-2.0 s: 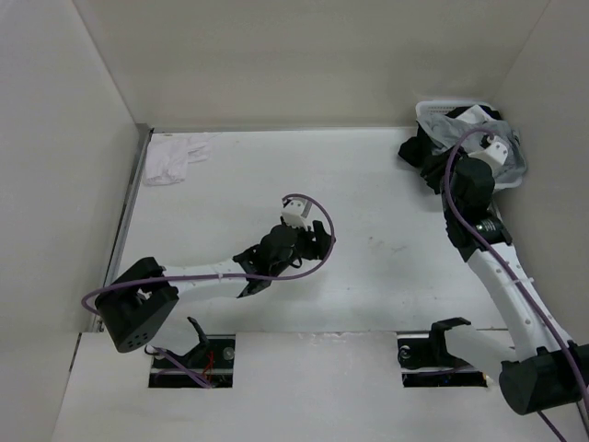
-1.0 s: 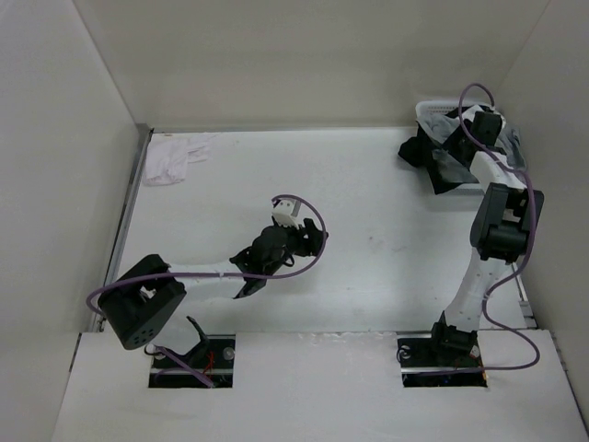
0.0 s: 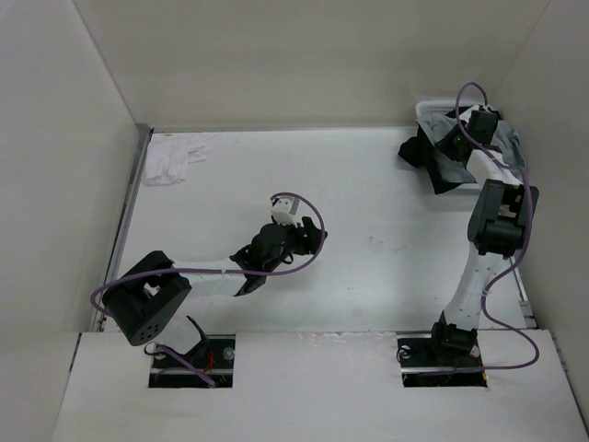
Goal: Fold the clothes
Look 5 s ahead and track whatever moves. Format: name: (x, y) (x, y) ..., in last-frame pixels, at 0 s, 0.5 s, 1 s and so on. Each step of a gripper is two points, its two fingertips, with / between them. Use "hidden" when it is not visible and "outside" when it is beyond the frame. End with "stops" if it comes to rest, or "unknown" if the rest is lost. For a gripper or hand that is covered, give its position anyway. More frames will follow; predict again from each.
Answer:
gray tank top: (472, 149) (431, 130) (376, 108) (290, 222) (372, 102) (334, 217) (329, 238) (330, 239) (330, 239) (326, 236) (318, 217)
robot's left gripper: (308, 229)/(326, 232) (309, 231)/(327, 234) (289, 220)/(305, 218) (230, 215)/(243, 206) (231, 216)/(243, 205) (224, 212)/(236, 201) (251, 256)/(265, 251) (297, 261)/(313, 267) (301, 259)/(312, 264) (302, 243)/(306, 244) (287, 188)/(290, 188)
robot's right gripper: (437, 146)/(440, 148) (456, 128)/(456, 128) (413, 14)/(413, 14) (315, 164)/(315, 164) (319, 52)/(319, 52) (275, 265)/(282, 262) (336, 257)/(343, 258) (356, 246)/(369, 252) (344, 275)/(356, 279) (347, 264)/(347, 264) (396, 198)/(396, 198)

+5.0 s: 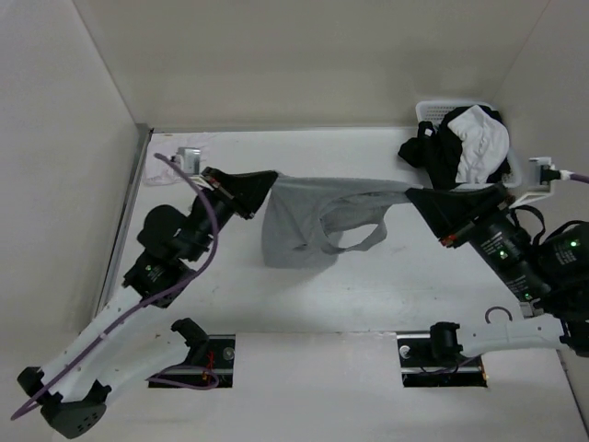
gray tank top: (318, 216) (326, 261) (325, 223) (325, 219) (326, 217) (326, 215) (323, 215) (310, 226) stops
robot's left gripper: (273, 171)/(275, 172) (246, 143)/(249, 143) (269, 196)/(278, 194) (303, 283)/(309, 285) (310, 309)/(317, 317) (311, 305)/(316, 310) (304, 282)/(306, 284) (238, 226)/(241, 226) (222, 223)/(224, 222) (226, 234)/(228, 233) (227, 233)/(229, 232)
robot's right gripper: (407, 185)/(407, 185) (364, 112)/(364, 112) (332, 93)/(339, 94) (349, 214)/(349, 214) (365, 255)/(366, 256) (365, 259)/(366, 259) (353, 271)/(364, 274) (342, 280)/(349, 281) (352, 271)/(352, 271) (352, 287)/(361, 290) (353, 287)/(353, 287)

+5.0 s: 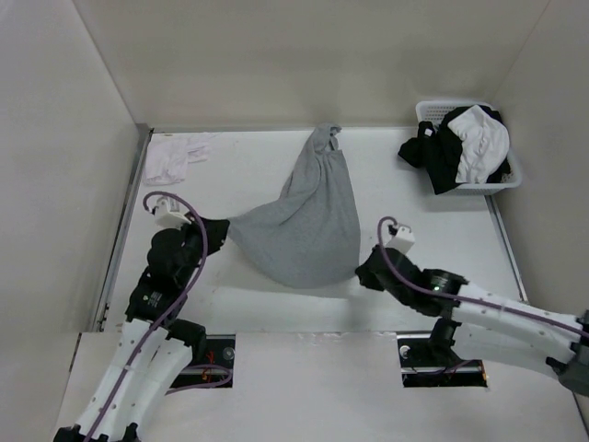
gray tank top: (307, 224) (285, 208) (289, 237) (278, 134) (272, 109) (274, 196) (275, 220) (276, 215) (275, 196) stops
robot's left gripper: (225, 220)/(227, 219) (89, 120)/(90, 120) (164, 107)/(166, 105) (155, 51)/(157, 49) (148, 83)/(149, 81) (187, 212)/(189, 210) (182, 256)/(183, 254) (194, 193)/(196, 191) (199, 152)/(201, 147) (215, 196)/(222, 189) (199, 241)/(207, 228)
robot's right gripper: (356, 269)/(356, 269) (483, 120)/(483, 120) (395, 90)/(395, 90) (388, 5)/(388, 5) (385, 72)/(385, 72) (363, 243)/(363, 243) (355, 291)/(355, 291) (351, 177)/(351, 177) (339, 135)/(342, 136) (346, 191)/(346, 191) (347, 222)/(357, 225)

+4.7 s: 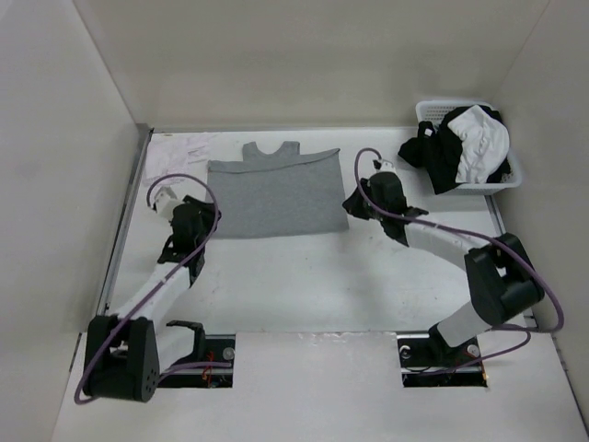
gray tank top: (276, 193) (276, 193) (276, 193) (276, 193) (276, 193) (276, 193) (282, 203) (279, 255) (288, 253) (296, 214) (295, 222)
robot's left gripper: (207, 213)/(214, 204) (203, 242)/(210, 230) (201, 243)/(205, 234) (203, 238)/(205, 235) (201, 232)/(202, 230) (203, 232)/(203, 230) (188, 186)/(189, 184) (153, 191)/(154, 190) (208, 207)/(210, 204) (213, 168)/(215, 166) (208, 199)/(209, 197)
robot's right gripper: (345, 203)/(346, 203) (345, 221)/(355, 225) (342, 220)/(352, 224) (342, 221)/(353, 226) (343, 228)/(351, 232) (345, 227)/(345, 227) (366, 201)/(366, 201) (430, 218)/(430, 218) (370, 192)/(370, 192) (367, 160)/(367, 160) (376, 198)/(376, 198)

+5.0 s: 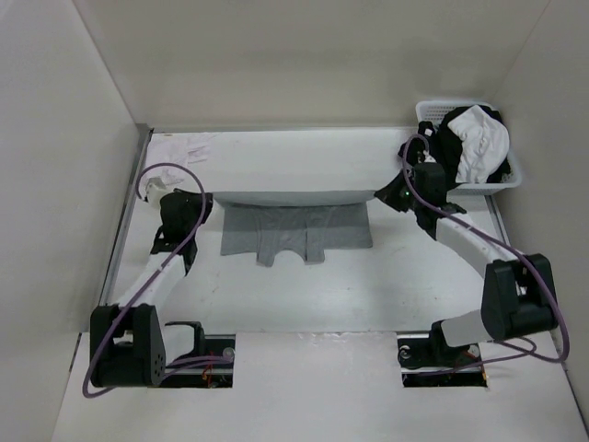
gray tank top: (295, 223) (296, 231) (296, 237) (295, 239) (298, 238) (304, 236) (310, 235) (308, 235) (298, 238) stops
robot's left gripper: (208, 195)/(209, 193) (201, 229)/(202, 227) (203, 254)/(206, 248) (283, 241)/(289, 238) (284, 258)/(290, 255) (283, 250)/(288, 247) (279, 243)/(284, 240) (253, 232)/(258, 229) (256, 238)/(262, 234) (275, 237)/(283, 233) (266, 247)/(274, 243)
robot's right gripper: (376, 193)/(376, 193) (378, 235)/(378, 235) (376, 242)/(386, 249) (362, 233)/(371, 240) (359, 236)/(363, 240) (370, 232)/(370, 232) (367, 216)/(367, 216) (293, 210)/(293, 210) (289, 228)/(291, 228) (318, 219)/(318, 219) (323, 208)/(323, 208)

